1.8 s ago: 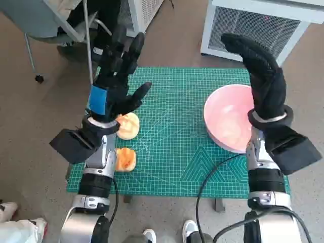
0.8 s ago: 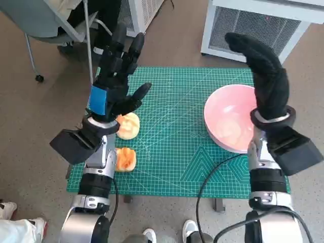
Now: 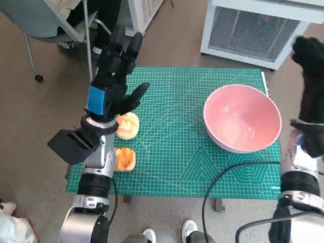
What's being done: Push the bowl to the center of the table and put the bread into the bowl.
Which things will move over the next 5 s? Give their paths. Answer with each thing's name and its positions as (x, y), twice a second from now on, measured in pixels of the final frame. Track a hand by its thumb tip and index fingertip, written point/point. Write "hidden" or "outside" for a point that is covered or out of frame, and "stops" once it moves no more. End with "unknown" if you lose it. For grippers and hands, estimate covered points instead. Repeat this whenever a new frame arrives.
pink bowl: (242, 119) (242, 119) (242, 119) (238, 118) (220, 116) (204, 118) (191, 118) stops
left robot hand: (147, 84)/(139, 34) (147, 85)/(138, 34) (143, 84)/(134, 34) (139, 84)/(129, 33) (135, 85)/(124, 35) (129, 89)/(118, 40) (120, 97)/(107, 49) (103, 120)/(93, 74) (97, 139)/(96, 96) (103, 151)/(110, 111) (108, 162)/(124, 126)
right robot hand: (323, 68)/(298, 39) (323, 76)/(306, 63) (312, 82)/(292, 76) (299, 88)/(277, 87) (277, 88)/(257, 88) (259, 81)/(239, 81) (248, 75)/(228, 76) (261, 56)/(237, 52) (267, 52)/(237, 39) (261, 64)/(222, 43) (255, 77)/(207, 48)

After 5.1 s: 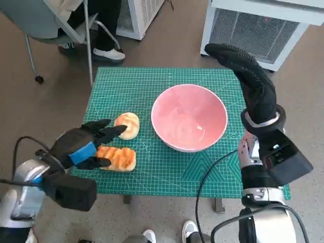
long ridged bread: (115, 158) (115, 158) (115, 158) (116, 160) (117, 155) (125, 119) (161, 87) (181, 92) (185, 111) (184, 127) (184, 127)
left robot hand: (109, 162)/(125, 127) (111, 167)/(128, 135) (110, 169)/(128, 141) (110, 171)/(129, 148) (111, 166)/(129, 143) (116, 133)/(136, 105) (151, 101)/(173, 71) (172, 103)/(193, 78) (177, 114)/(201, 90) (171, 112)/(198, 83) (143, 101)/(165, 61)
right robot hand: (255, 77)/(207, 48) (254, 78)/(207, 50) (255, 79)/(208, 50) (255, 79)/(208, 50) (254, 79)/(208, 50) (255, 79)/(207, 51) (256, 79)/(208, 50) (258, 80)/(211, 50) (261, 82)/(214, 52) (262, 83)/(216, 53) (263, 83)/(218, 53)

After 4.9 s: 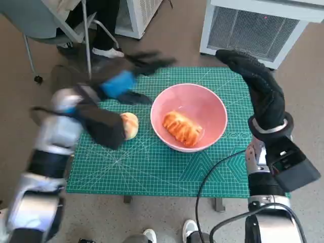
long ridged bread: (182, 129) (192, 121) (192, 123) (190, 124) stops
round bread bun: (127, 126) (127, 126) (127, 126) (127, 126) (128, 125) (130, 125) (127, 127) (125, 97) (150, 92) (170, 94) (170, 121)
left robot hand: (150, 101)/(174, 61) (115, 103)/(133, 61) (117, 118)/(134, 82) (120, 131)/(137, 99) (124, 132)/(141, 103) (126, 133)/(143, 110) (126, 133)/(139, 117) (125, 105)/(136, 87) (149, 101)/(163, 81) (168, 103)/(185, 81) (164, 118)/(185, 92)
right robot hand: (263, 83)/(218, 53) (263, 83)/(218, 53) (262, 83)/(216, 53) (261, 82)/(215, 53) (263, 81)/(217, 52) (264, 81)/(218, 52) (265, 82)/(218, 52) (266, 82)/(219, 52) (266, 82)/(219, 52) (266, 82)/(219, 53) (270, 80)/(223, 51)

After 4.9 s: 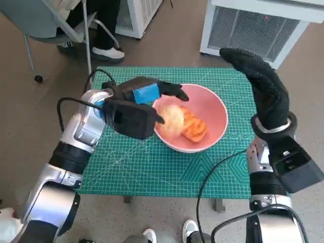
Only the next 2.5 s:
left robot hand: (164, 122)/(187, 99) (165, 100)/(175, 61) (166, 79)/(164, 24) (164, 74)/(159, 15) (161, 74)/(155, 14) (165, 78)/(160, 19)
right robot hand: (268, 82)/(222, 52) (277, 71)/(228, 45) (286, 59)/(234, 37) (292, 60)/(233, 30) (297, 63)/(230, 22) (297, 63)/(230, 22)

